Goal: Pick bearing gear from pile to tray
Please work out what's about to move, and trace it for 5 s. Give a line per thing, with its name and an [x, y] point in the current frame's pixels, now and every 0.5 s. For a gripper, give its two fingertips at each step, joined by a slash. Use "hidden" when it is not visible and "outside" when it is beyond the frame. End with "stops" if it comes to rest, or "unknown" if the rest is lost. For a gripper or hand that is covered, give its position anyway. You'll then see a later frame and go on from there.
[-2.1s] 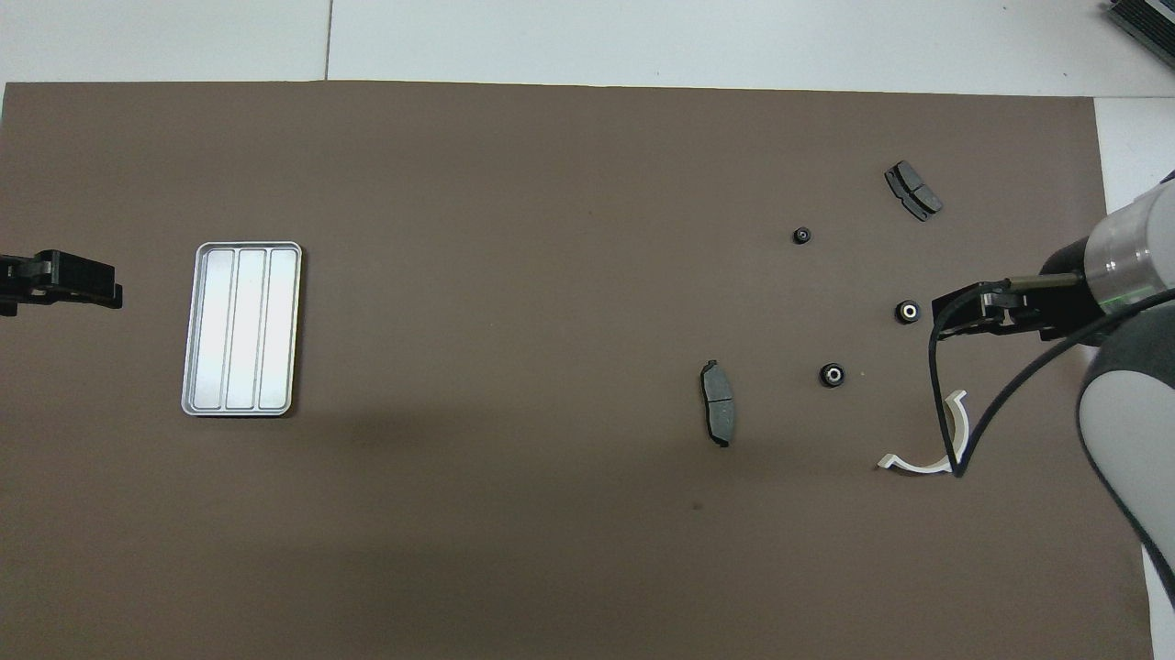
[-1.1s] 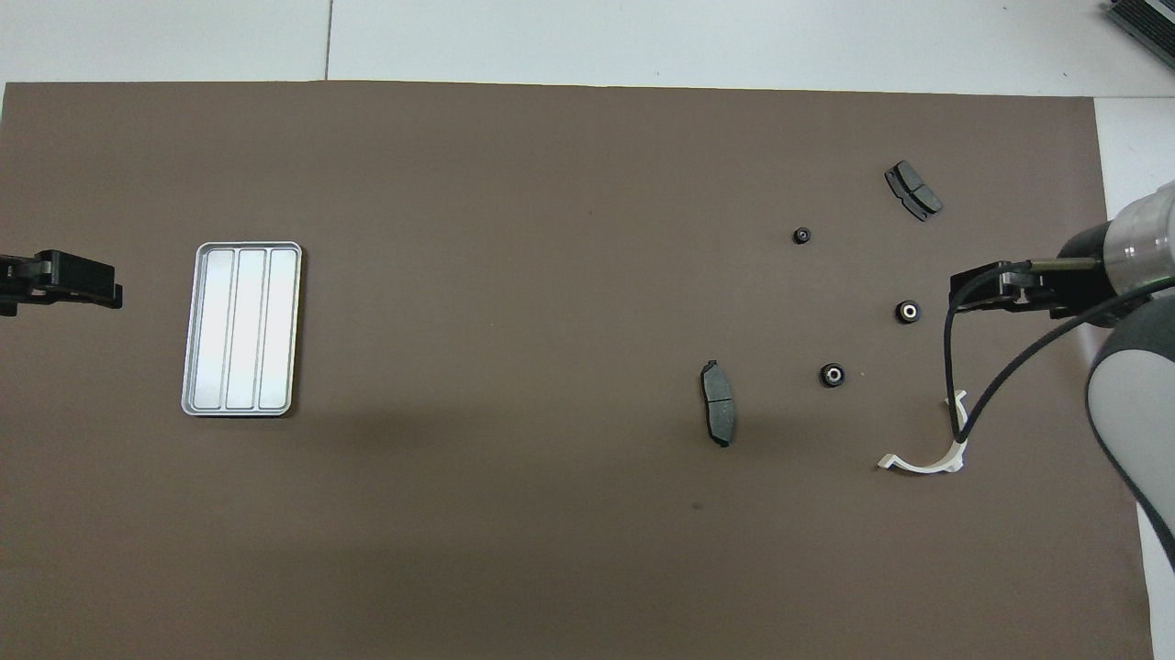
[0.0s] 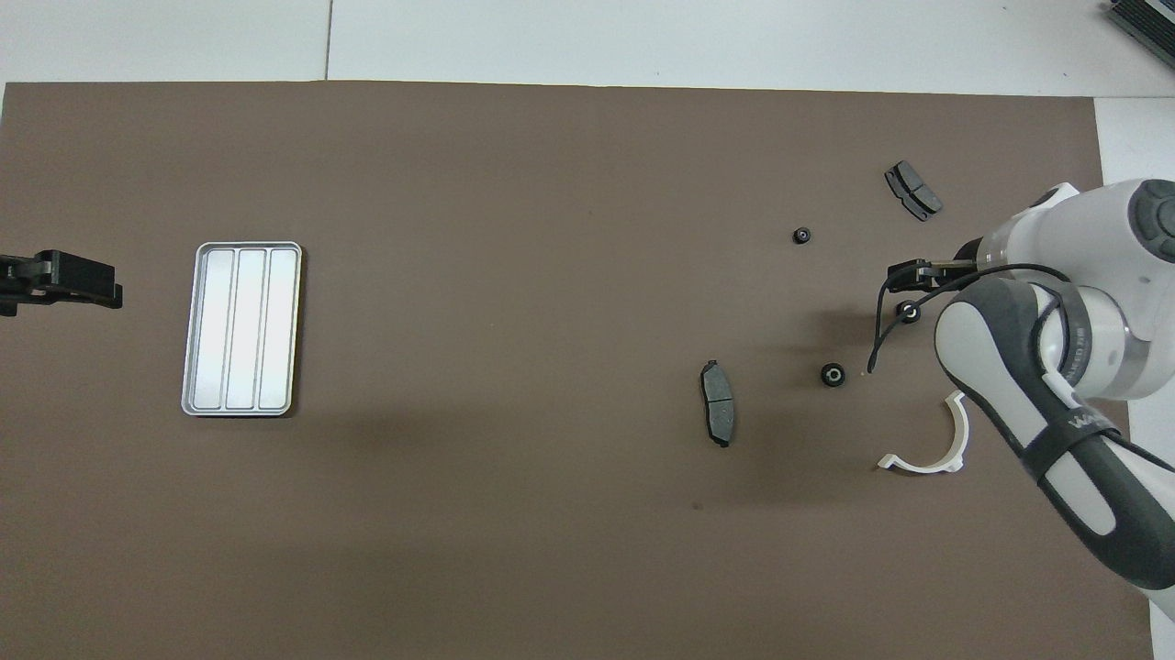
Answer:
black bearing gear: [907, 312] [907, 312] [907, 312] hidden hidden hidden hidden hidden hidden [540, 335] [540, 335]
robot's left gripper: [108, 294]/[7, 302] [108, 294]/[7, 302] [108, 294]/[7, 302] [108, 294]/[7, 302] [108, 294]/[7, 302] [108, 294]/[7, 302] [108, 294]/[7, 302] [108, 295]/[7, 303] [117, 294]/[17, 301] [165, 283]/[65, 289] [376, 276]/[289, 288]
robot's right gripper: [959, 288]/[893, 285] [940, 307]/[881, 303] [915, 310]/[892, 309] [903, 300]/[880, 300] [790, 282]/[767, 279] [664, 285]/[641, 280] [574, 304]/[551, 299] [553, 336]/[530, 333] [577, 333]/[513, 323] [681, 328]/[615, 319] [813, 364]/[748, 365]

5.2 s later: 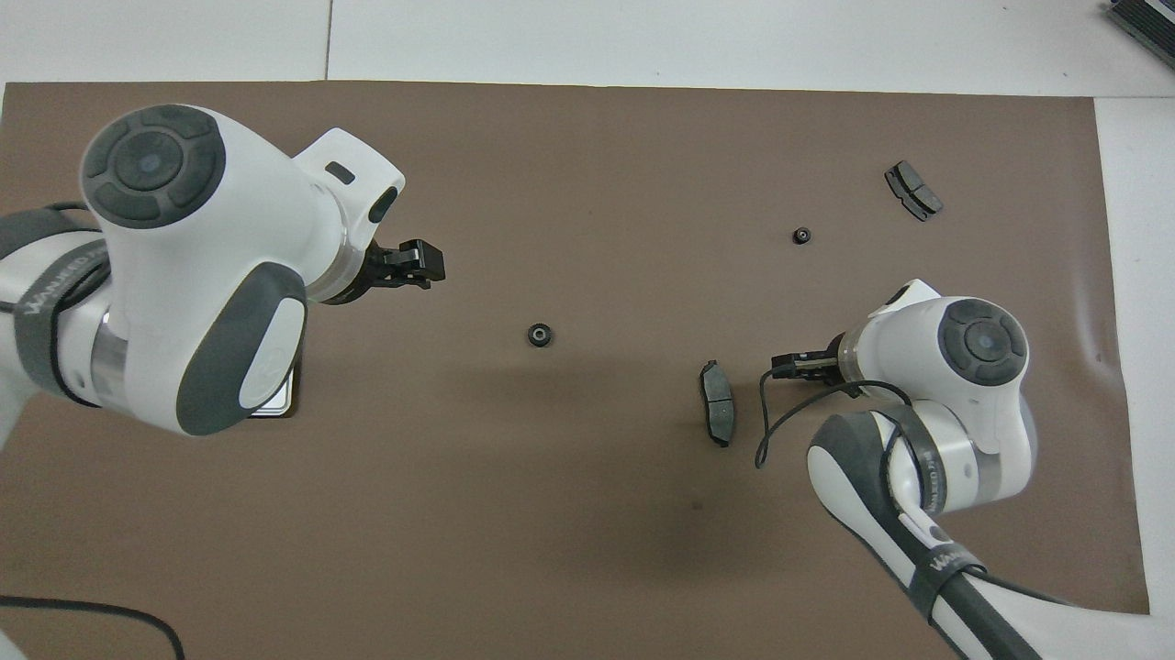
black bearing gear: [540, 335] [540, 335] [540, 335] [540, 335] [540, 335] hidden hidden hidden hidden hidden [331, 263]
robot's left gripper: [419, 276]/[336, 289] [507, 298]/[435, 311] [526, 294]/[459, 308] [543, 288]/[481, 302] [560, 311]/[503, 321] [556, 325]/[510, 332] [559, 335]/[520, 340] [553, 335]/[525, 338] [550, 335]/[527, 338] [501, 291]/[477, 296] [323, 247]/[298, 252]
robot's right gripper: [848, 367]/[784, 369] [869, 375]/[809, 376] [845, 377]/[822, 377] [827, 364]/[804, 363] [836, 358]/[812, 357] [853, 338]/[827, 337] [857, 328]/[830, 328] [844, 327]/[818, 326] [795, 319]/[769, 318] [732, 314]/[707, 312] [613, 324]/[589, 320]

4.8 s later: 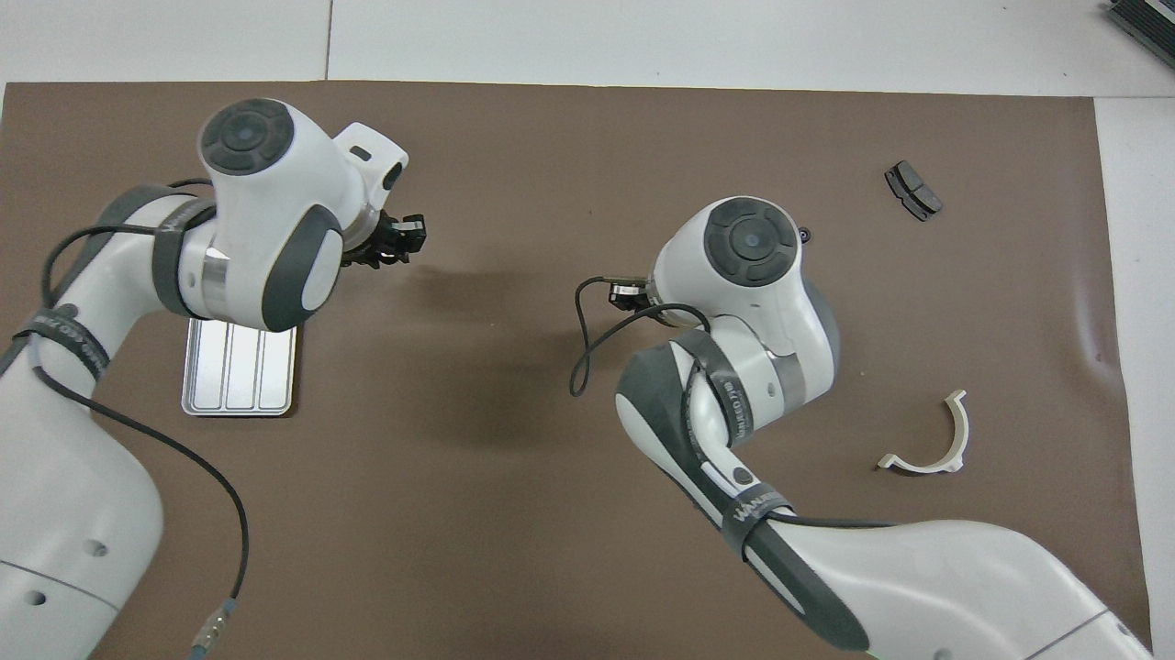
black bearing gear: [391, 255] [243, 275] [252, 293] hidden hidden [253, 295] [253, 295] [253, 295] [253, 295] [253, 295] hidden
black bearing gear: hidden hidden hidden [569, 330] [569, 330] [569, 330] hidden hidden hidden hidden [421, 266]
robot's left gripper: [403, 253]/[378, 258] [255, 272]/[229, 273] [258, 296]/[230, 297] [320, 265]/[279, 271] [488, 292]/[452, 304] [556, 315]/[522, 324] [577, 330]/[545, 338] [584, 326]/[553, 335] [583, 327]/[556, 334] [576, 320]/[554, 327] [439, 257]/[415, 265]
robot's right gripper: [664, 312]/[640, 308] [571, 330]/[548, 325] [588, 335]/[553, 329] [650, 294]/[588, 281] [753, 247]/[691, 236] [831, 224]/[775, 220] [809, 231]/[768, 226] [805, 236]/[772, 233] [796, 232]/[781, 231] [799, 220]/[783, 218] [715, 243]/[699, 241]

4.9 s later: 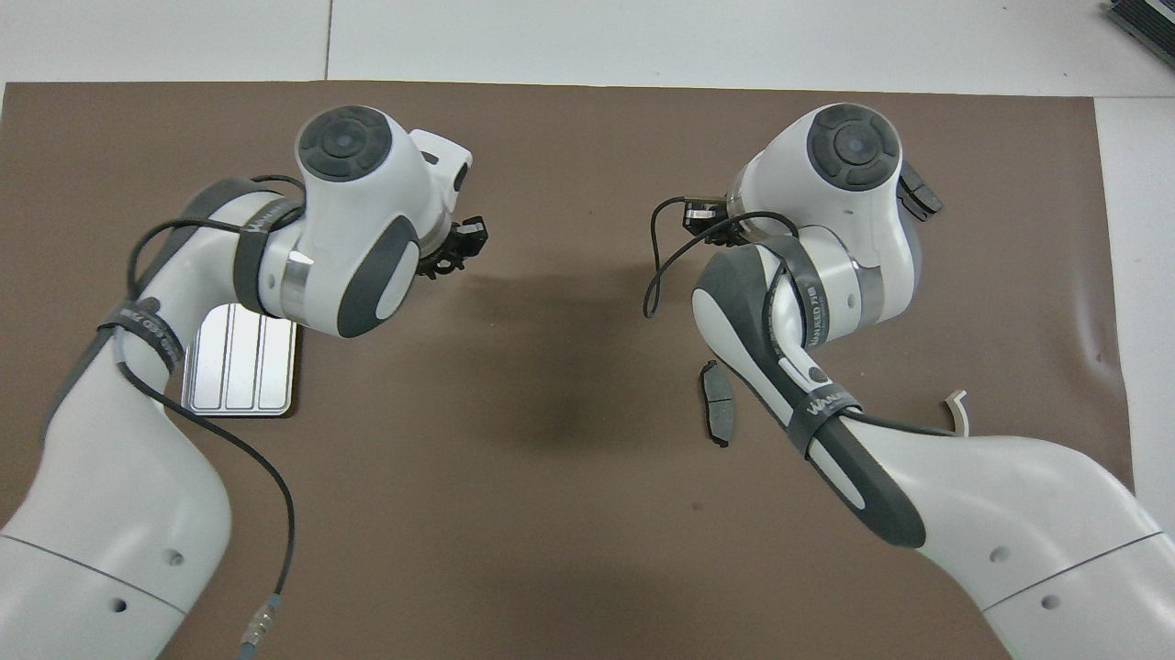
black bearing gear: [446, 264] [232, 277] [239, 355] [239, 356] hidden [239, 356] stops
robot's left gripper: [465, 262]/[441, 271] [245, 273]/[220, 276] [244, 353]/[215, 353] [273, 309]/[210, 314] [484, 289]/[431, 309] [556, 295]/[515, 310] [582, 323]/[544, 333] [575, 322]/[540, 331] [576, 313]/[541, 322] stops
robot's right gripper: [730, 238]/[713, 236] [606, 293]/[589, 290] [578, 320]/[555, 316] [630, 296]/[566, 282] [779, 272]/[710, 253] [947, 265]/[865, 245] [1044, 269]/[949, 251] [1045, 298]/[948, 281] [1042, 298]/[944, 284] stops

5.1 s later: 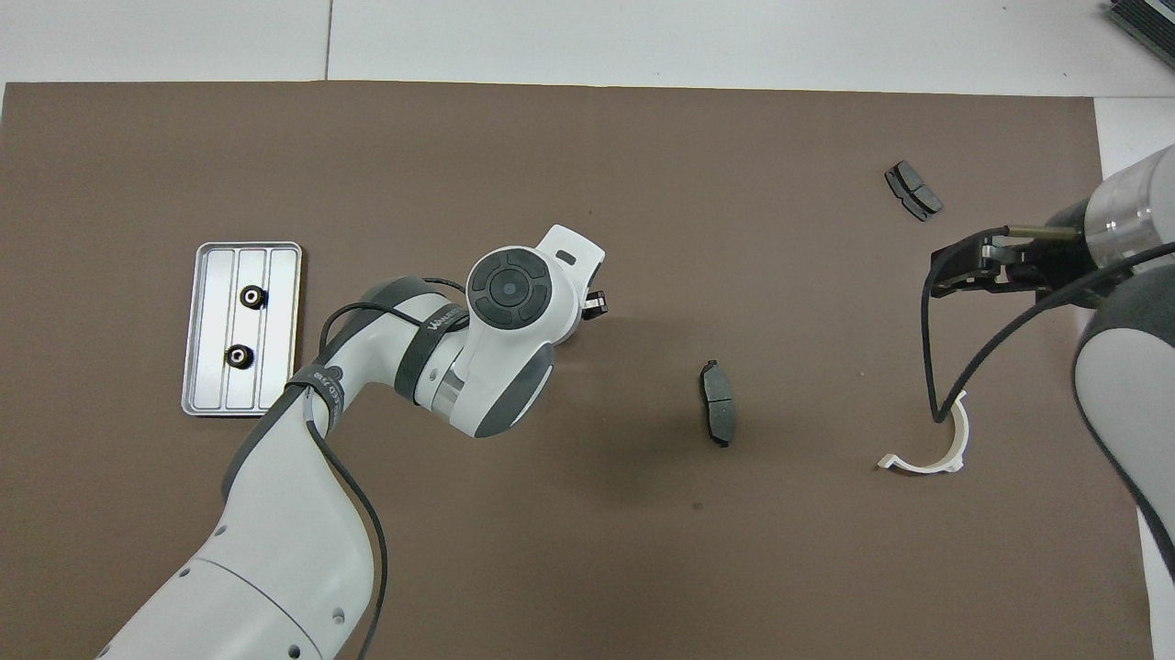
small black bearing gear: hidden hidden hidden hidden [368, 289] [231, 314] [205, 339] [206, 324] [201, 294] stops
robot's left gripper: [572, 313]/[549, 319] [568, 314]/[553, 318] [565, 314]/[552, 318] [544, 304]/[530, 308] [364, 260]/[347, 263] [223, 303]/[207, 303] [207, 335]/[191, 333] [211, 330]/[180, 326] [224, 300]/[189, 297] [227, 254]/[148, 253] [204, 247]/[120, 247]

